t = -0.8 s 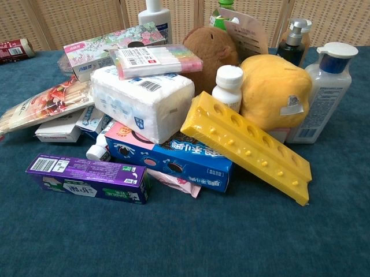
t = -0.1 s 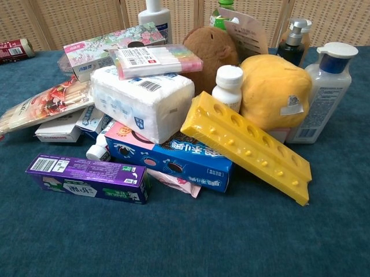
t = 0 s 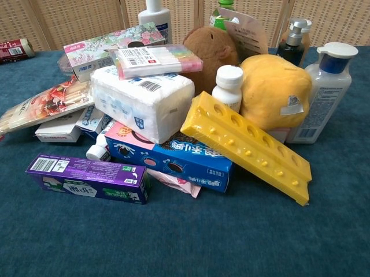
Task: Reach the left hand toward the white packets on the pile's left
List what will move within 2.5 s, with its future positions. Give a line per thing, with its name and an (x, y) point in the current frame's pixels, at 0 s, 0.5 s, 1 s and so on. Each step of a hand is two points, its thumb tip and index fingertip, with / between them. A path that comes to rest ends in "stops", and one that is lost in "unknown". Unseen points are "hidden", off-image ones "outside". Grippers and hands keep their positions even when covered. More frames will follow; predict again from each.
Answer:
clear packet of bamboo skewers: (46, 106) (46, 106) (46, 106) (43, 100) (20, 32) hidden
floral toothpaste box: (114, 52) (114, 52) (114, 52) (114, 50) (121, 47) (124, 52)
left five-fingered robot hand: outside (3, 119)/(15, 73) (33, 128)/(44, 82) (34, 117)/(34, 83) outside outside

